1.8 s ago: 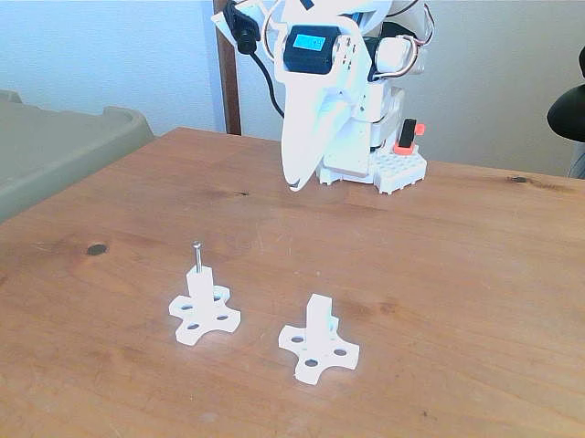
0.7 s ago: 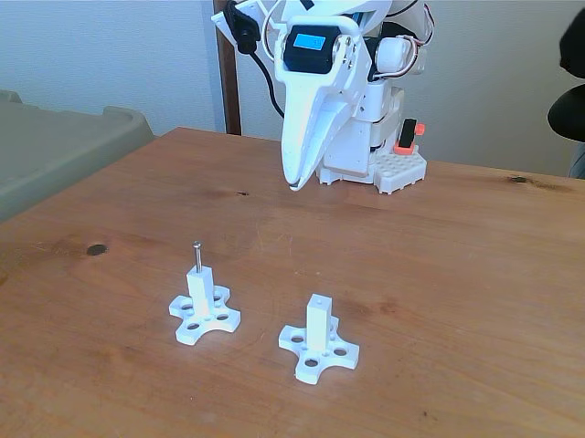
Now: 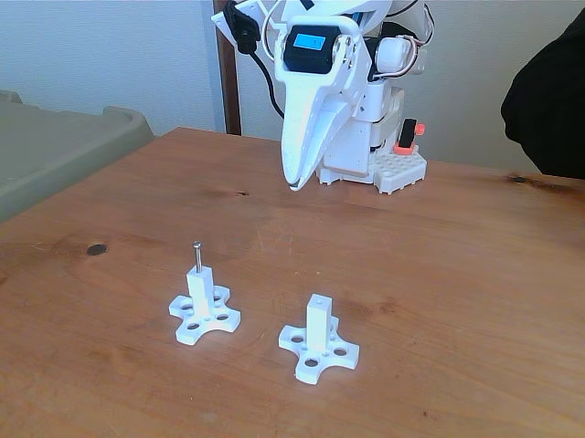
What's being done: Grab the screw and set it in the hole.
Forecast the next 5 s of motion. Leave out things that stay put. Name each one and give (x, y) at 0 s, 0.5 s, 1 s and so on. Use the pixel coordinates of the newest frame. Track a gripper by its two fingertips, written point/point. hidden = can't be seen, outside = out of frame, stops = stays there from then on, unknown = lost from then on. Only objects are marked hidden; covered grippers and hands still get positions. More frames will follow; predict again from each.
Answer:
gripper: (298, 188)/(298, 188) (298, 188)/(298, 188) (293, 189)/(293, 189) (293, 190)/(293, 190) (284, 161)/(284, 161) (270, 138)/(270, 138) (239, 155)/(239, 155) (229, 179)/(218, 181) (215, 196)/(199, 200) (210, 213)/(192, 219) (211, 227)/(192, 234)

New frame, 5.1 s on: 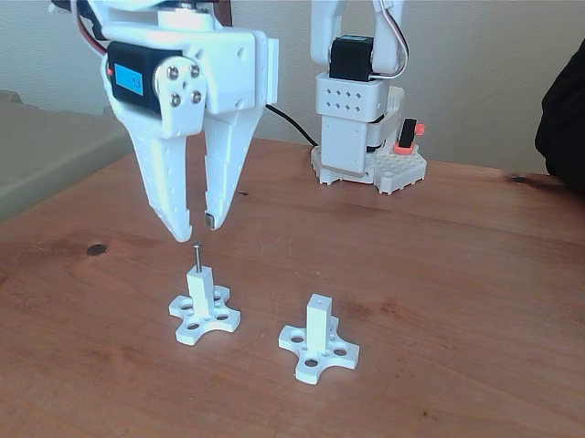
gripper: (213, 231)/(193, 239) (216, 241)/(197, 250) (215, 244)/(195, 252) (213, 249)/(194, 257) (208, 254)/(189, 262) (210, 257)/(194, 265) (211, 259)/(198, 265) (208, 260)/(195, 266) (208, 259)/(202, 262) (204, 264)/(201, 266) (200, 254)/(197, 255)

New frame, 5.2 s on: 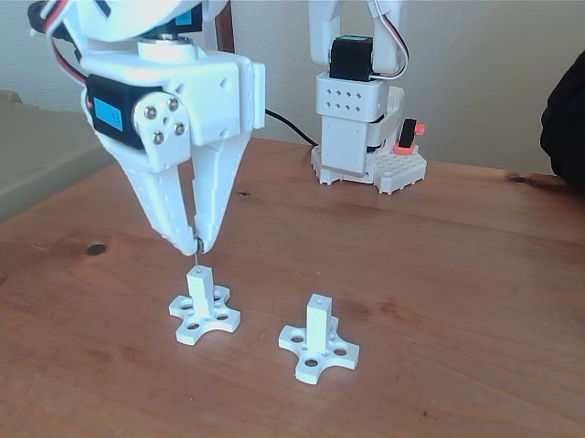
silver screw: (196, 248) (234, 250) (270, 260) (310, 267) (317, 273) (320, 278) (321, 283) stops
gripper: (204, 251)/(201, 252) (239, 251)/(237, 253) (276, 260)/(274, 261) (313, 266)/(312, 268) (326, 273)/(325, 275) (332, 280)/(331, 282) (332, 283)/(330, 284) (326, 282)/(325, 283) (326, 282)/(325, 283) (332, 283)/(330, 284) (332, 283)/(330, 284)

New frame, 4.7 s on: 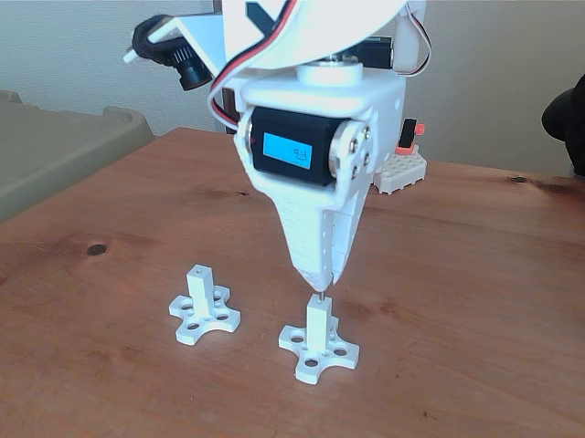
gripper: (332, 283)/(330, 284) (332, 283)/(330, 284) (332, 283)/(330, 284) (332, 283)/(331, 284) (331, 288)/(329, 290) (331, 288)/(329, 290) (332, 285)/(330, 286) (331, 287)/(330, 289) (328, 287)/(327, 289) (324, 296)/(322, 298) (323, 296)/(316, 304)

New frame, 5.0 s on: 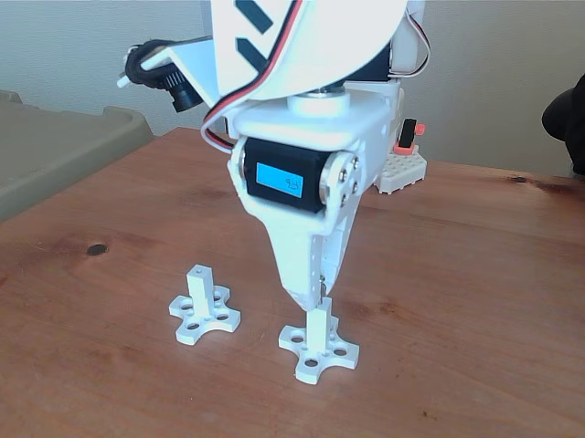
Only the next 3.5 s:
gripper: (323, 296)/(316, 304) (328, 283)/(304, 317) (337, 244)/(293, 303) (315, 144)/(286, 151) (323, 152)/(323, 152) (323, 188)/(323, 188) (313, 196)/(313, 196) (310, 194)/(310, 194)

